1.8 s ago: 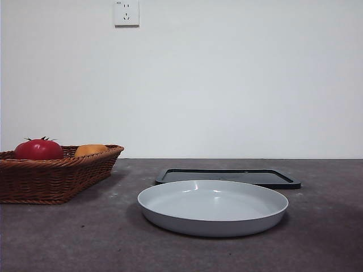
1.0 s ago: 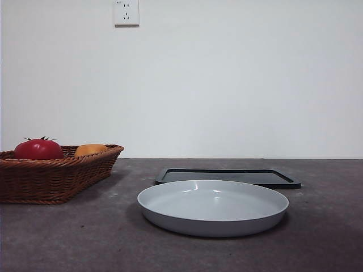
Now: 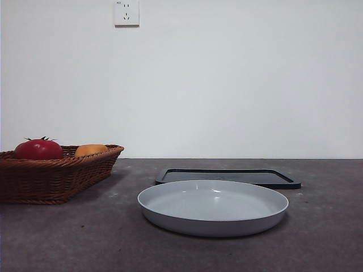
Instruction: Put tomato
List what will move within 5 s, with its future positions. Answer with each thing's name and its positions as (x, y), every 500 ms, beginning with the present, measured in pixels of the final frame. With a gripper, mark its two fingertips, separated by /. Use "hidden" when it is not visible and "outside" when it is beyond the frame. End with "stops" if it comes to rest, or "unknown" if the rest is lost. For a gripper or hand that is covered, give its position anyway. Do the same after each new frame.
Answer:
red tomato: (39, 158) (39, 158) (39, 158) (39, 158) (39, 158) (39, 158) (39, 158) (39, 158) (39, 158) (39, 146) (82, 113)
left gripper: outside outside outside (45, 28)/(56, 11) (35, 48)/(68, 3) (17, 67)/(70, 21) (4, 80)/(61, 72) (20, 115)/(65, 116) (32, 145)/(69, 150) (32, 148)/(71, 153) (74, 129)/(114, 126)
right gripper: outside outside outside (325, 26)/(333, 33) (300, 12)/(340, 44) (286, 2)/(350, 52) (284, 1)/(349, 52) (282, 0)/(347, 51) (280, 0)/(344, 50) stops

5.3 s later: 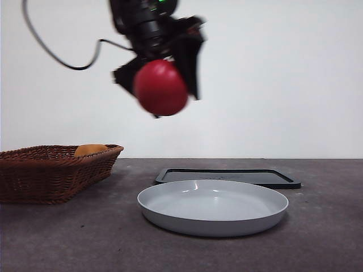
red tomato: (161, 88) (214, 111) (210, 153) (209, 181) (214, 181) (212, 181) (209, 183) (207, 184) (206, 184) (207, 181) (204, 108)
left gripper: (157, 117)/(197, 100) (196, 127)/(253, 131) (192, 163)/(244, 177) (189, 190)/(244, 207) (191, 165)/(249, 174) (155, 94)/(217, 79) (114, 45)/(177, 17) outside outside outside outside
right gripper: outside outside outside outside outside outside (238, 64)/(299, 95) (193, 132)/(250, 147) (175, 180)/(235, 187) (183, 180)/(231, 181) (186, 104)/(225, 112)

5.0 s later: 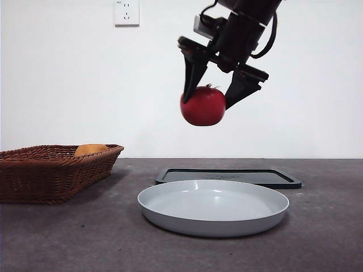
red tomato: (203, 106) (221, 143) (219, 153) (220, 160) stops
right gripper: (185, 103)/(224, 110) (205, 141)/(238, 145) (203, 152)/(236, 155) (204, 159)/(238, 161) (202, 154)/(240, 159) (215, 117)/(259, 126) (239, 60)/(288, 72) (285, 9)/(337, 34) outside outside outside

